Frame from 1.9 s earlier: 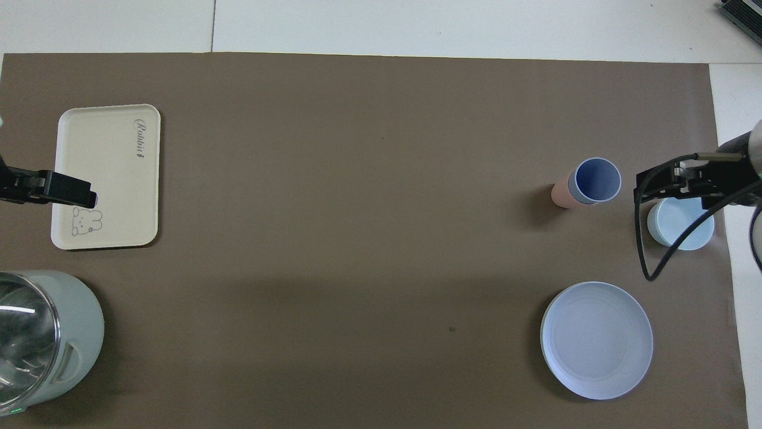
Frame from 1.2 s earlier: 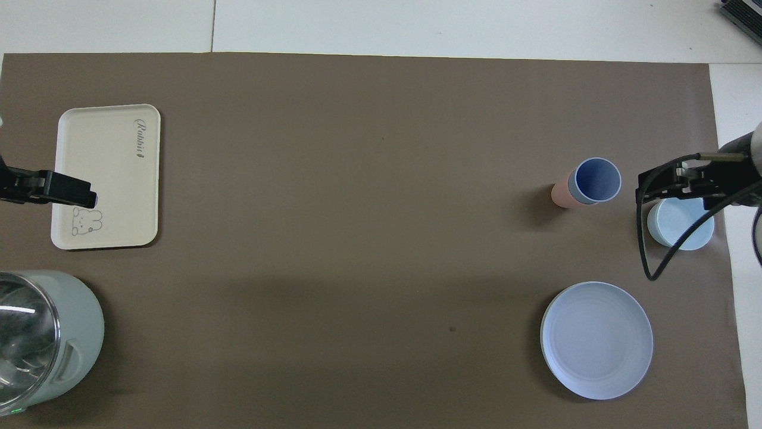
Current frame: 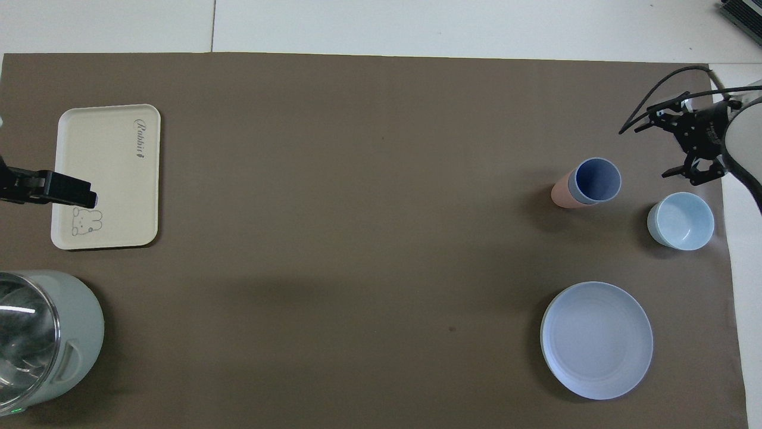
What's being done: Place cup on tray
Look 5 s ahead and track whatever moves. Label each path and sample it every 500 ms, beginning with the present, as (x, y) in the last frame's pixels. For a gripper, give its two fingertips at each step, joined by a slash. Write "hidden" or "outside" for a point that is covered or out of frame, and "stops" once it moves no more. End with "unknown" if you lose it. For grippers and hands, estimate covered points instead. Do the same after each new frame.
blue cup: (589, 184) (589, 184) (588, 184) (572, 184) (504, 189) (443, 194) (382, 200) (360, 203) (362, 203) (363, 201) (364, 191)
pink cup: (579, 187) (579, 187) (577, 187) (565, 187) (500, 191) (445, 196) (389, 201) (369, 202) (371, 201) (374, 200) (380, 195)
robot's left gripper: (88, 199)/(22, 196) (88, 199)/(22, 196) (88, 199)/(22, 196) (88, 199)/(22, 196) (88, 199)/(22, 196) (102, 200)/(37, 195) (264, 177)/(206, 188) (328, 198)/(277, 211) (350, 198)/(309, 211) (356, 189)/(331, 199) (351, 193)/(346, 195)
robot's right gripper: (665, 170)/(639, 129) (616, 186)/(600, 146) (589, 203)/(577, 164) (560, 207)/(550, 175) (494, 210)/(482, 177) (412, 208)/(405, 171) (380, 223)/(372, 184) (377, 222)/(370, 183) (379, 223)/(372, 184) (382, 222)/(374, 184) (387, 215)/(380, 177)

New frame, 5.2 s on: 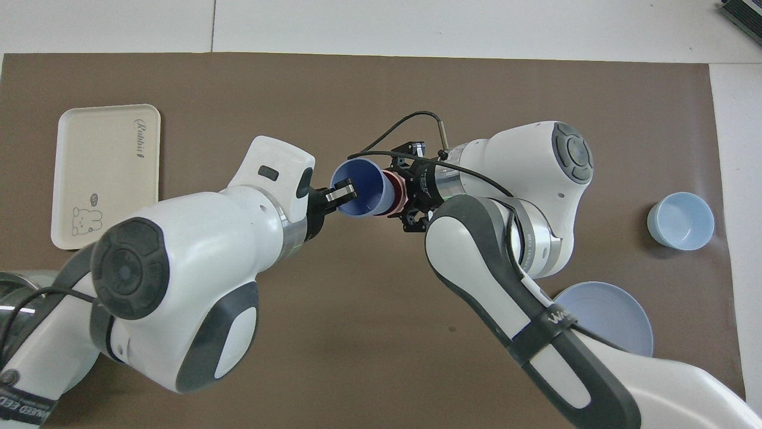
blue cup: (364, 188) (271, 172) (111, 161) (72, 167) (86, 176) (92, 178) (92, 178) (92, 178) hidden (92, 178) (92, 178)
pink cup: (382, 193) (438, 166) (529, 163) (565, 172) (575, 175) (584, 172) (593, 174) stops
robot's left gripper: (343, 192)/(341, 194) (246, 178)/(243, 179) (82, 164)/(79, 165) (40, 168)/(38, 168) (64, 177)/(62, 177) (75, 171)/(55, 175) (57, 171)/(5, 166) (127, 202)/(75, 193) (180, 208)/(126, 204) (112, 210)/(45, 207) (110, 211)/(44, 207)
robot's right gripper: (391, 212)/(384, 174) (439, 189)/(437, 150) (521, 187)/(522, 152) (556, 195)/(559, 163) (563, 195)/(567, 164) (584, 198)/(590, 159) (604, 201)/(604, 159) (634, 200)/(621, 161) (683, 188)/(650, 157) (650, 198)/(602, 179) (649, 202)/(596, 185)

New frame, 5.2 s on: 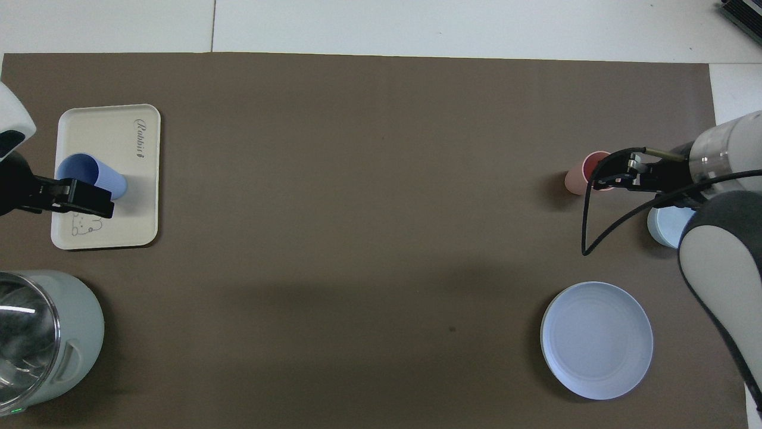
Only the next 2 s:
robot's right gripper: (655, 199)/(599, 183) (673, 198)/(611, 181) (676, 198)/(613, 186) (684, 204)/(620, 193) (691, 209)/(626, 199)

